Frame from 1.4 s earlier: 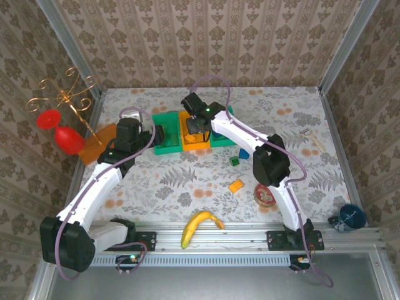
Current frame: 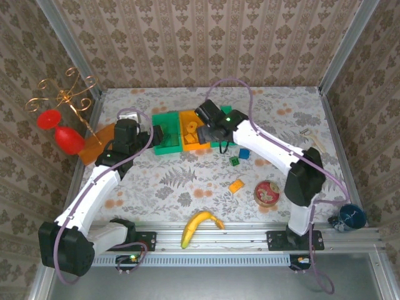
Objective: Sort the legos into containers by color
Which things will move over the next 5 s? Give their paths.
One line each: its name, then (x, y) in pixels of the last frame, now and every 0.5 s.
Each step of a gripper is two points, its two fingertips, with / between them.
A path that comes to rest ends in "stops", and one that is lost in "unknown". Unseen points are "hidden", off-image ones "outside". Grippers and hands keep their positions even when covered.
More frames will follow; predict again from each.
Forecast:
long orange lego brick: (236, 186) (236, 186) hidden hidden hidden (236, 186) (235, 186) (233, 186) (223, 176) hidden hidden
robot's right gripper: (205, 135)/(223, 131) (226, 165)/(248, 166) (223, 184)/(244, 186) (221, 188)/(240, 191) (224, 185)/(242, 189) (225, 183)/(240, 186) (227, 183)/(238, 185) (229, 184)/(235, 185) (219, 173)/(225, 173) (199, 139)/(205, 139) (199, 125)/(205, 125)

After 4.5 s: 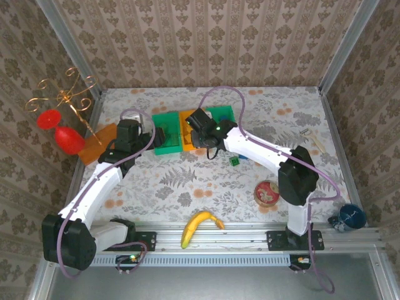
robot's left gripper: (137, 137)/(158, 132) (136, 137)/(158, 132) (136, 137)/(158, 133) (137, 138)/(158, 133) (144, 137)/(166, 134) (179, 146)/(200, 151) (210, 156)/(228, 166) (222, 158)/(238, 169) (226, 158)/(240, 169) stops
robot's right gripper: (198, 139)/(205, 138) (199, 125)/(205, 124) (195, 121)/(204, 120) (198, 123)/(210, 121) (226, 125)/(243, 126) (250, 137)/(273, 143) (263, 140)/(286, 148) (270, 142)/(293, 152) stops

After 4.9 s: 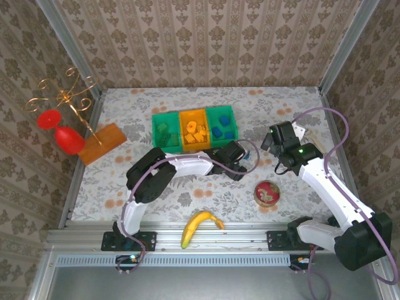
robot's left gripper: (227, 160)/(240, 171) (225, 158)/(239, 168) (227, 158)/(240, 168) (227, 158)/(239, 168) (230, 157)/(240, 164) (229, 158)/(236, 164) (225, 157)/(232, 162) (200, 139)/(209, 143) (162, 130)/(172, 131) (159, 134)/(169, 135) (156, 129)/(170, 130)
robot's right gripper: (271, 142)/(294, 152) (271, 142)/(294, 152) (271, 142)/(294, 152) (271, 143)/(293, 153) (270, 143)/(293, 154) (270, 143)/(293, 154) (268, 143)/(290, 154) (258, 148)/(280, 157) (244, 153)/(266, 158) (235, 154)/(255, 156) (233, 153)/(249, 155)

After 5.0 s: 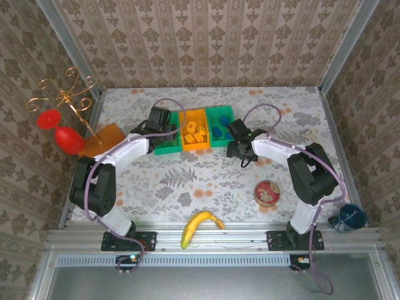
robot's left gripper: (156, 129)/(170, 130) (144, 135)/(165, 135) (136, 138)/(160, 135) (136, 138)/(160, 135) (136, 138)/(160, 136) (136, 138)/(159, 135) (131, 141)/(155, 138) (126, 146)/(150, 142) (116, 150)/(141, 145) (106, 156)/(130, 151) (113, 151)/(136, 149)
robot's right gripper: (233, 153)/(249, 155) (234, 156)/(249, 158) (235, 153)/(249, 155) (237, 153)/(248, 154) (239, 153)/(248, 154) (240, 149)/(249, 150) (221, 125)/(231, 125) (216, 122)/(230, 121) (227, 123)/(245, 122) (271, 140)/(295, 145) (284, 146)/(308, 151)

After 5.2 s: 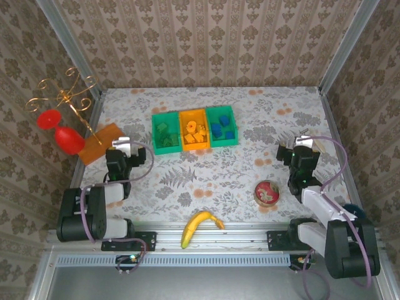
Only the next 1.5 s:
robot's left gripper: (117, 147)/(140, 146) (124, 139)/(145, 140) stops
robot's right gripper: (286, 146)/(309, 150) (276, 138)/(298, 140) (265, 140)/(286, 139) (264, 140)/(285, 139)

